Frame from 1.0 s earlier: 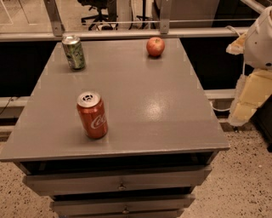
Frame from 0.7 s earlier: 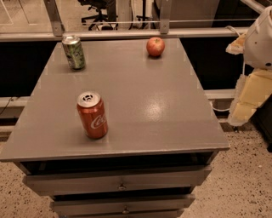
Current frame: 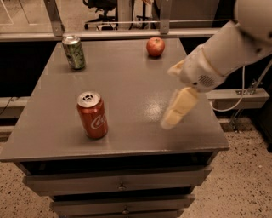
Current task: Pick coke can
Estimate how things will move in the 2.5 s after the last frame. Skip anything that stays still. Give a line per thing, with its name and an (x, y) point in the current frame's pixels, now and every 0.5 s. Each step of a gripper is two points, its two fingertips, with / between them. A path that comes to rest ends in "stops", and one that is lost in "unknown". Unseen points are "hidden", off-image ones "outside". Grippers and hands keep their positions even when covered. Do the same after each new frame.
robot gripper: (165, 127)/(168, 72) (134, 125)/(138, 77) (118, 125)/(123, 81) (107, 130)/(112, 87) (94, 130)/(100, 96) (85, 129)/(93, 102)

